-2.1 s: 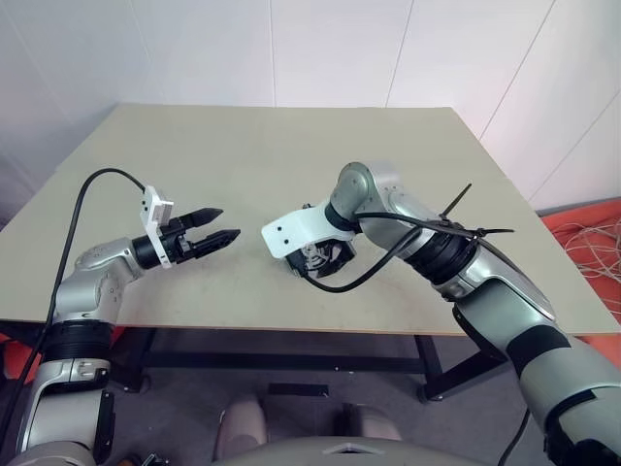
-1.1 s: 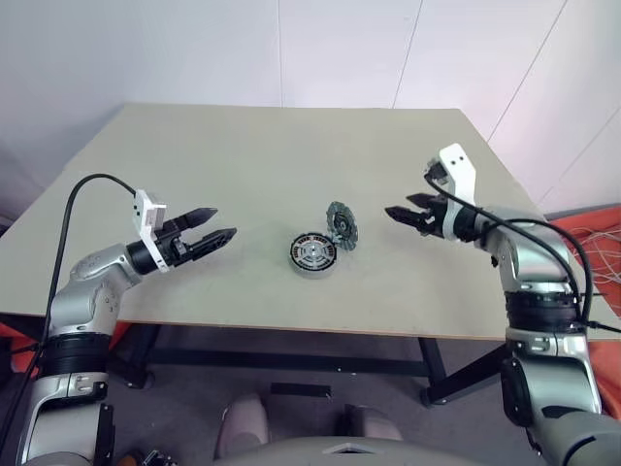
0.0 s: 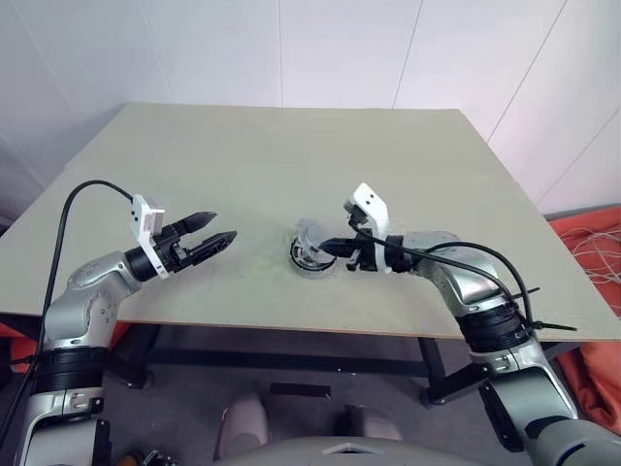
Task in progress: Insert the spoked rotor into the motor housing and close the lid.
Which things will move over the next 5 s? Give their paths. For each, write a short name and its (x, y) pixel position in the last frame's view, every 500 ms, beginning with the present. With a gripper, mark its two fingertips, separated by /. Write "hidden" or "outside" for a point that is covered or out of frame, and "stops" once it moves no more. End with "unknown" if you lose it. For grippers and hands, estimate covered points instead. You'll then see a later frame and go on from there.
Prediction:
right gripper: (319, 244)/(318, 247) (316, 242)/(316, 245) (323, 228)/(315, 245) (315, 225)/(308, 255) (307, 226)/(303, 260) (310, 229)/(305, 259) stops

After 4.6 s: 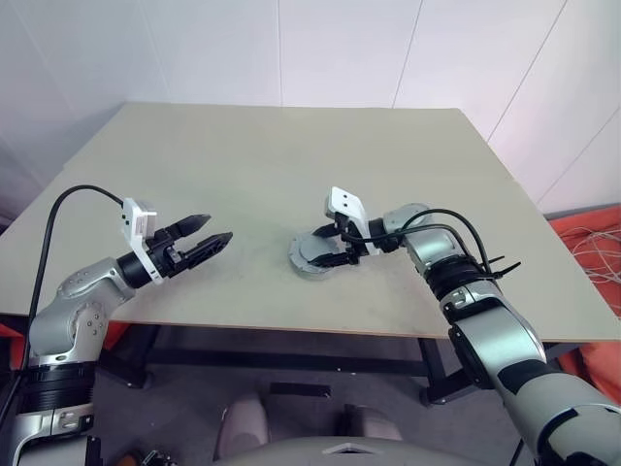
left gripper: (212, 216)/(234, 233) (214, 216)/(235, 233) (215, 217)/(237, 234) (247, 221)/(262, 231) (294, 225)/(296, 228) (302, 237)/(304, 241) (304, 240)/(306, 244) (300, 239)/(302, 243) (301, 240)/(303, 244) (306, 241)/(308, 245) (307, 241)/(309, 245)
right gripper: (311, 233)/(308, 262) (312, 234)/(308, 263) (312, 234)/(309, 263) (312, 234)/(309, 263) (311, 235)/(309, 264) (312, 234)/(309, 263) (312, 235)/(309, 264) (312, 235)/(309, 265) (310, 236)/(308, 269) (349, 218)/(352, 221) (342, 249)/(353, 267)

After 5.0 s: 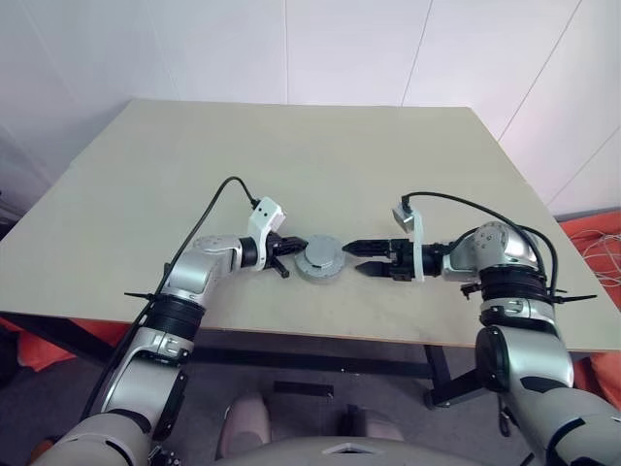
round gray motor housing with hinged lid: (320, 258) (320, 258) (319, 256) (310, 249) (313, 230) (307, 226) (303, 224) (292, 222) (283, 229) stops
left gripper: (307, 241)/(309, 245) (307, 242)/(309, 246) (303, 242)/(305, 246) (295, 202)/(297, 206) (244, 192)/(243, 198) (251, 204)/(258, 216) (254, 208)/(267, 230) (263, 212)/(270, 236) (274, 213)/(272, 238) (278, 219)/(273, 238) (277, 220)/(272, 239)
right gripper: (342, 249)/(353, 267) (329, 247)/(343, 269) (337, 251)/(342, 263) (330, 246)/(334, 257) (334, 228)/(337, 239) (328, 223)/(333, 233) (324, 219)/(330, 230) (315, 216)/(321, 228) (305, 223)/(312, 233) stops

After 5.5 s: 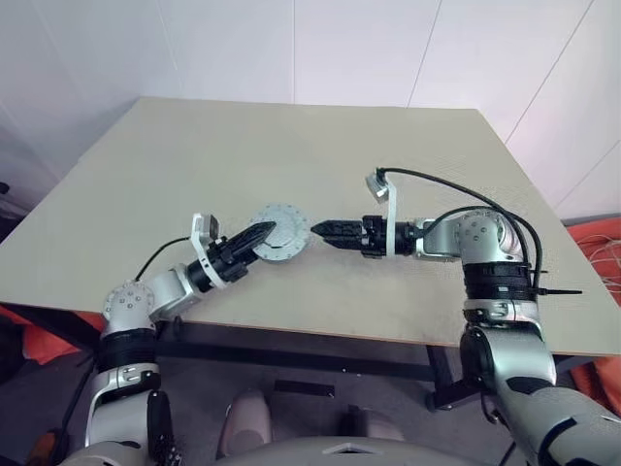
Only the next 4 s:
round gray motor housing with hinged lid: (279, 233) (222, 205) (186, 190) (161, 204) (167, 207) (177, 215) (181, 218) (171, 219) (169, 220)
left gripper: (277, 222)/(271, 242) (224, 196)/(221, 212) (184, 179)/(184, 195) (155, 192)/(159, 206) (160, 194)/(164, 211) (177, 197)/(180, 219) (191, 212)/(223, 225) (225, 196)/(255, 213) (220, 206)/(247, 226)
right gripper: (310, 228)/(322, 239) (336, 232)/(343, 237) (334, 229)/(341, 234) (333, 229)/(340, 234) (331, 227)/(338, 232) (332, 224)/(339, 229) (335, 223)/(340, 227) (380, 215)/(361, 235) (380, 217)/(361, 240)

